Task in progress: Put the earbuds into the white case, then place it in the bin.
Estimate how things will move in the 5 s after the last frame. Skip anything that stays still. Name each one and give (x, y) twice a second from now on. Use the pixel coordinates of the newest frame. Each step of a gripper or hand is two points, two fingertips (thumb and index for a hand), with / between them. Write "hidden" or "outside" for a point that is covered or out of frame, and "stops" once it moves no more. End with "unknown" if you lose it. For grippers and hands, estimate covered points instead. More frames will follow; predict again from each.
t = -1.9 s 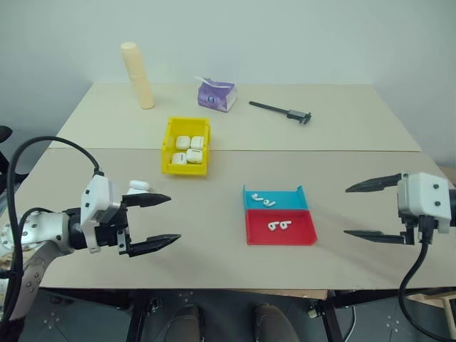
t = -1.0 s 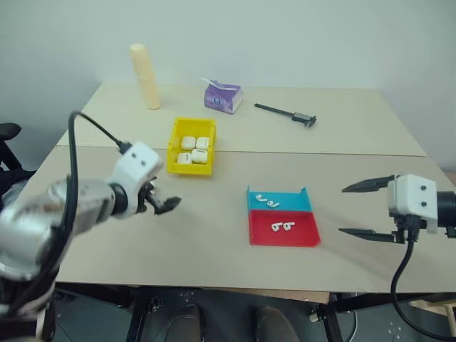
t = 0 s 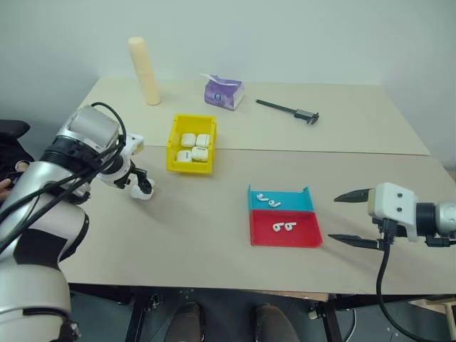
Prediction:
white earbud charging case: (142, 190) (142, 190) (142, 190) (142, 190) (152, 159) (206, 165) (214, 214) (212, 232) stops
left gripper: (138, 176)/(150, 192) (139, 178)/(151, 195) (139, 181)/(153, 198) (140, 183)/(152, 197) (146, 156)/(160, 172) (199, 161)/(220, 180) (214, 200)/(227, 227) (214, 217)/(224, 246) (213, 215)/(224, 243) stops
right gripper: (333, 200)/(328, 235) (335, 201)/(327, 235) (335, 202)/(328, 236) (335, 203)/(328, 237) (337, 204)/(330, 238) (324, 185)/(323, 225) (286, 202)/(296, 235) (274, 209)/(285, 234) (271, 215)/(280, 232) (270, 218)/(277, 230) (270, 221)/(275, 230)
human hand on the left: (10, 180)/(12, 190) (5, 177)/(17, 188) (7, 176)/(23, 171) (15, 164)/(27, 161) (16, 155)/(27, 155) (9, 152)/(21, 158) (11, 154)/(25, 159) (14, 162)/(25, 167) (14, 172)/(24, 171) (13, 175)/(25, 175) (13, 170)/(26, 176)
human hand on the right: (23, 163)/(28, 166) (28, 157)/(36, 159) (30, 158)/(38, 158) (27, 155)/(37, 159) (26, 150)/(33, 157) (17, 153)/(26, 163) (19, 152)/(28, 163) (26, 160)/(31, 166) (24, 164)/(30, 169) stops

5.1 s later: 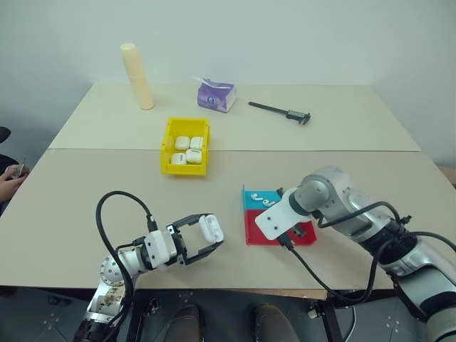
white earbud charging case: (211, 229) (212, 228) (215, 212) (221, 206) (226, 210) (232, 213) (223, 222) (215, 230) (207, 241) (210, 241) (211, 244)
white earbud: hidden hidden hidden (253, 207) (244, 199) (233, 197) (226, 209) (218, 221) (211, 233) (214, 234) (214, 236)
left gripper: (212, 214)/(224, 241) (212, 214)/(224, 241) (214, 197)/(229, 224) (220, 190)/(236, 222) (225, 194)/(240, 230) (230, 196)/(244, 236) (223, 206)/(234, 243) (216, 215)/(225, 250) (209, 226)/(215, 258) (212, 227)/(218, 258) (212, 229)/(219, 259)
right gripper: (270, 222)/(275, 229) (270, 222)/(274, 229) (268, 217)/(271, 224) (251, 202)/(253, 212) (242, 193)/(242, 206) (231, 190)/(230, 204) (242, 177)/(241, 195) (253, 164)/(251, 185) (263, 161)/(262, 182) (266, 185)/(271, 202) (263, 194)/(271, 207)
human hand on the left: (14, 170)/(26, 177) (14, 172)/(25, 179) (14, 182)/(17, 192) (15, 177)/(20, 185) (17, 169)/(26, 176) (19, 164)/(30, 169) (16, 170)/(26, 174) (13, 177)/(23, 180) (10, 182)/(19, 185) (8, 187)/(16, 191) (8, 189)/(15, 192)

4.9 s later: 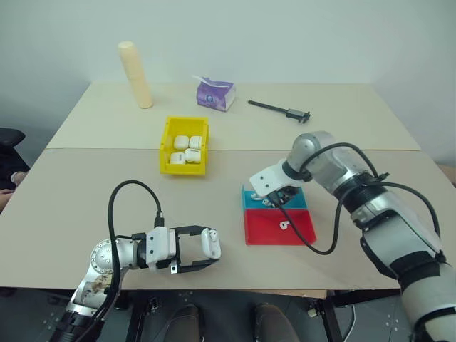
white earbud charging case: (211, 244) (210, 244) (210, 244) (211, 245) (211, 243) (219, 229) (238, 204) (244, 198) (243, 199) (250, 198) (262, 196)
white earbud: (214, 236) (213, 236) (213, 237) (214, 237) (214, 235) (222, 221) (241, 196) (247, 189) (247, 189) hidden hidden
white earbud: (267, 203) (267, 203) (267, 203) hidden hidden hidden (291, 163) (265, 185) (251, 198) (256, 201) (267, 201)
left gripper: (212, 229)/(219, 259) (212, 229)/(218, 260) (212, 229)/(218, 260) (212, 230)/(219, 260) (212, 228)/(219, 258) (220, 215)/(229, 246) (238, 188)/(251, 224) (244, 182)/(258, 218) (243, 183)/(258, 218) (250, 182)/(263, 217) (261, 179)/(273, 213)
right gripper: (263, 194)/(271, 207) (263, 197)/(270, 207) (264, 198)/(269, 207) (265, 199)/(269, 206) (270, 196)/(273, 202) (278, 183)/(278, 191) (287, 162)/(283, 176) (265, 180)/(260, 194) (252, 192)/(247, 206) (248, 191)/(245, 202) (246, 186)/(244, 194)
human hand on the left: (8, 190)/(14, 193) (10, 185)/(19, 185) (17, 172)/(28, 170) (19, 169)/(30, 168) (19, 170)/(30, 169) (17, 173)/(27, 173) (12, 182)/(21, 184) (11, 184)/(19, 187) (12, 180)/(22, 182) (16, 173)/(26, 176) (18, 170)/(28, 173)
human hand on the right: (21, 173)/(24, 177) (23, 168)/(26, 172) (23, 160)/(29, 165) (23, 159)/(30, 164) (24, 158)/(31, 164) (24, 161)/(30, 166) (24, 168)/(28, 173) (25, 169)/(28, 173) (26, 165)/(30, 170) (25, 162)/(31, 167) (25, 161)/(32, 165)

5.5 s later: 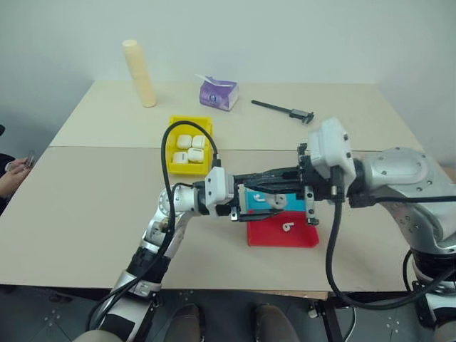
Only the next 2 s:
white earbud charging case: (275, 194) (271, 196) (238, 122) (196, 130) (183, 142)
left gripper: (272, 177)/(284, 210) (269, 180)/(277, 213) (230, 110)/(250, 135) (187, 121)/(207, 126) (186, 128)/(210, 142)
right gripper: (243, 181)/(244, 185) (257, 187)/(257, 191) (276, 168)/(276, 172) (277, 179)/(277, 182) (283, 193)/(283, 196)
human hand on the left: (21, 166)/(31, 170) (16, 177)/(21, 185) (17, 185)/(18, 192) (21, 177)/(22, 187) (20, 169)/(26, 178)
human hand on the right: (24, 160)/(32, 164) (24, 167)/(28, 172) (28, 170)/(30, 174) (30, 166)/(33, 171) (25, 163)/(31, 167)

